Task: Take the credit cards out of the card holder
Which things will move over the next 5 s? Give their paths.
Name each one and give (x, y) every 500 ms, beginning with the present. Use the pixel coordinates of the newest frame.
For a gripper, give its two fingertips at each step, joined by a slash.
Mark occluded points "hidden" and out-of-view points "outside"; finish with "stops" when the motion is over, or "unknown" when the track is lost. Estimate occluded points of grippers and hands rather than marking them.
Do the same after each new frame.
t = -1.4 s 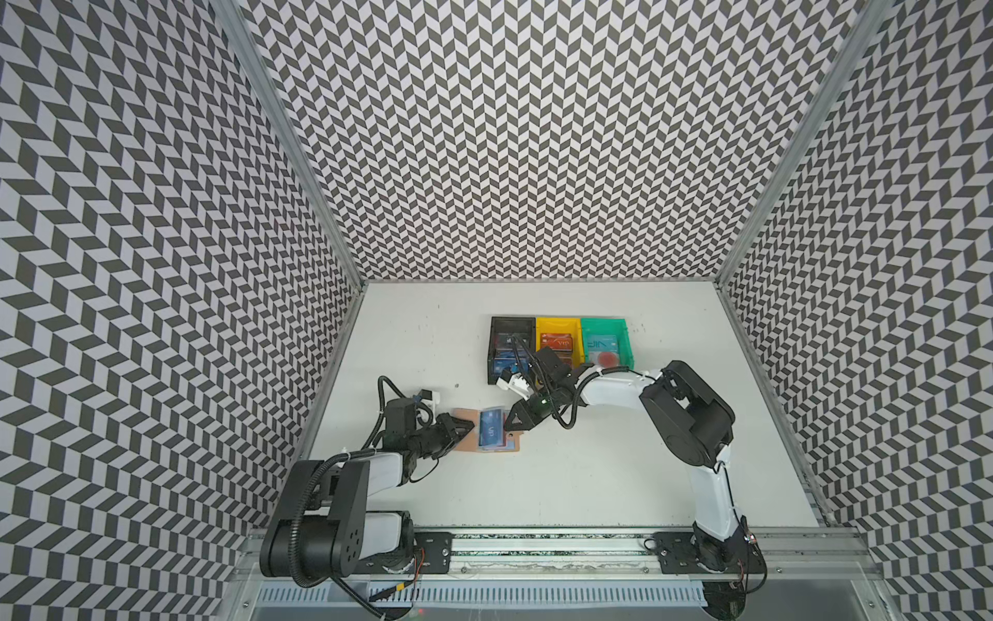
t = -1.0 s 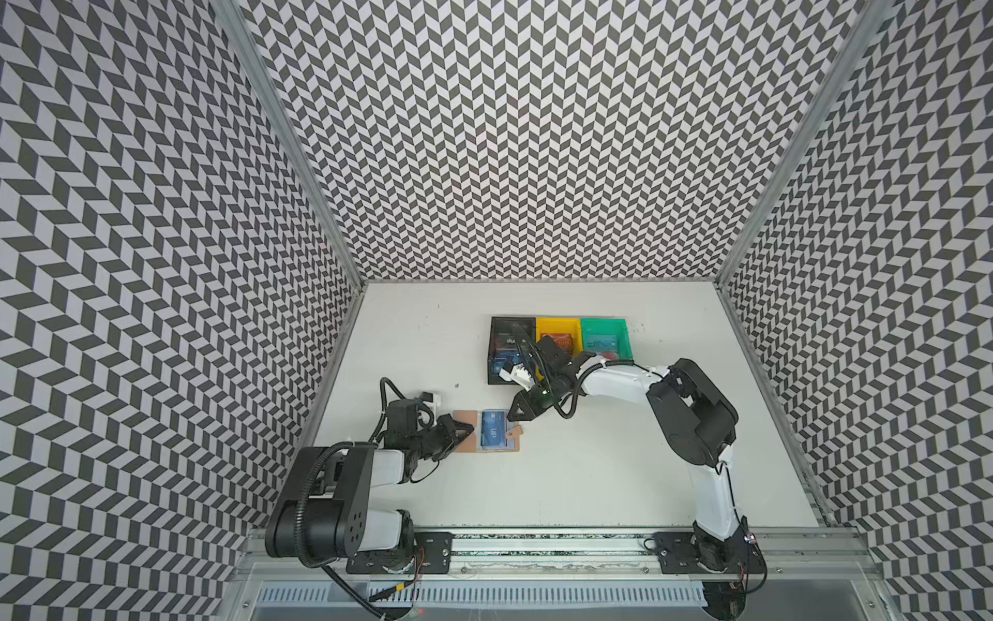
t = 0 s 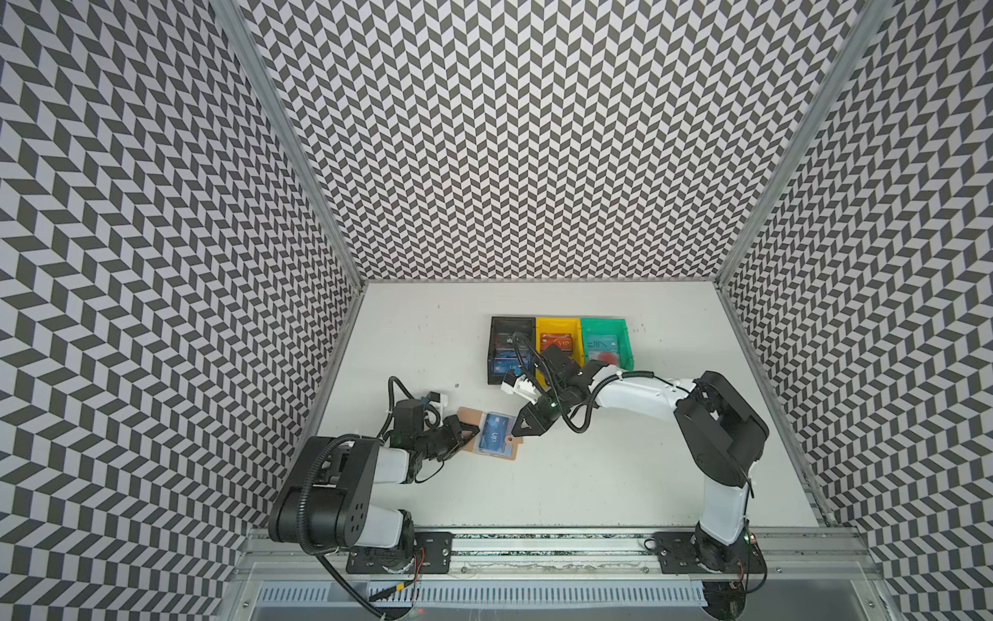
blue credit card: (493, 433) (493, 434) (493, 421) (495, 411) stops
robot's right gripper: (513, 436)/(516, 433) (509, 471)/(511, 467) (511, 448)/(514, 445) (511, 438)/(514, 435) (500, 403)/(502, 402) (503, 411)/(505, 410) stops

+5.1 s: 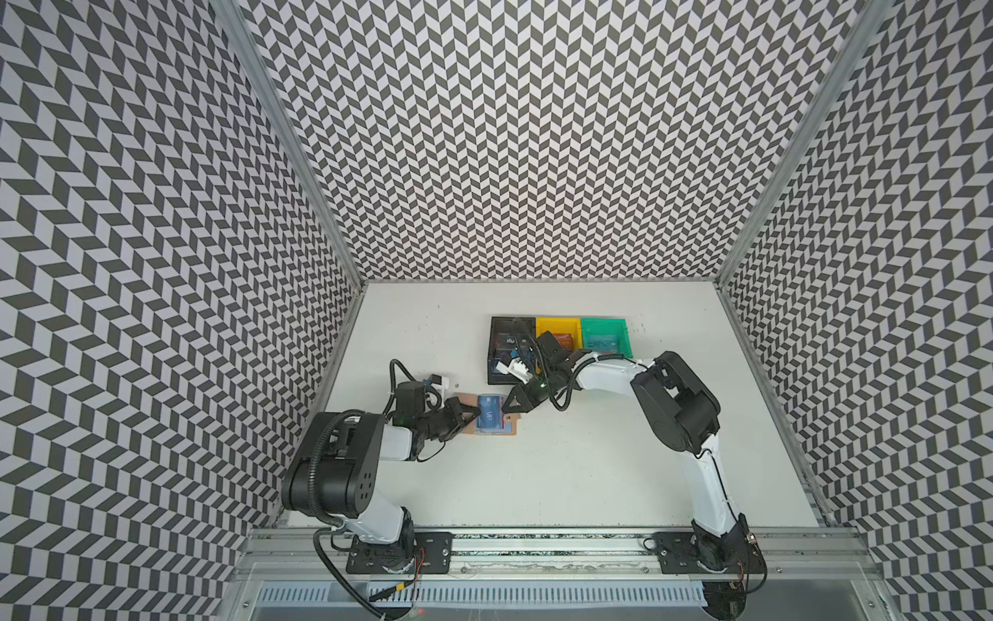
blue credit card: (489, 411) (479, 410) (468, 409) stops
robot's left gripper: (478, 411)/(478, 411) (470, 410)/(470, 410) (453, 400)/(453, 399) (451, 413)/(451, 413) (452, 415)/(452, 415) (453, 411)/(457, 407) (459, 420)/(459, 420) stops
robot's right gripper: (504, 411)/(506, 409) (504, 410)/(506, 409) (504, 410)/(506, 409) (501, 411)/(503, 409) (500, 411)/(503, 409) (500, 411)/(503, 409) (496, 395)/(500, 392) (479, 403)/(485, 399) (479, 405)/(484, 401) stops

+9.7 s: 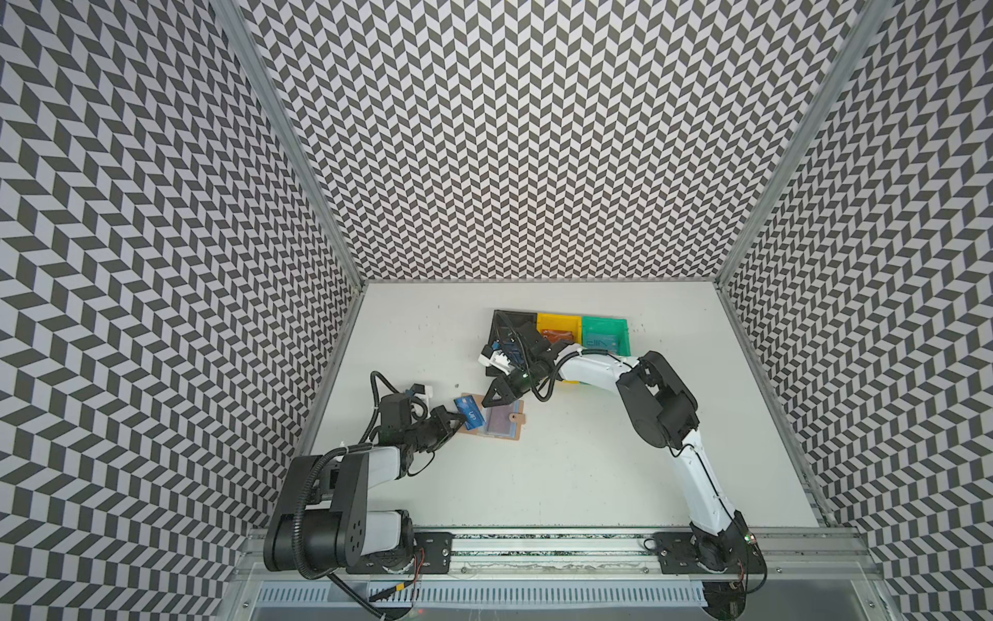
blue credit card: (470, 411) (468, 394) (474, 374) (492, 359) (500, 357) (500, 349) (502, 316) (508, 336) (511, 348) (511, 353) (511, 357)
robot's left gripper: (465, 418)/(465, 418) (462, 403)/(462, 403) (468, 379)/(468, 379) (489, 364)/(489, 364) (496, 365)/(496, 365) (492, 372)/(497, 368) (475, 384)/(482, 378) (473, 397)/(480, 391) stops
robot's right gripper: (483, 404)/(488, 401) (498, 377)/(503, 374) (510, 360)/(516, 358) (506, 357)/(511, 355) (503, 358)/(503, 357) (502, 350)/(502, 350) (505, 316)/(506, 315) (512, 335)/(513, 334) (517, 350)/(518, 349) (516, 359)/(517, 358) (518, 356)/(521, 350)

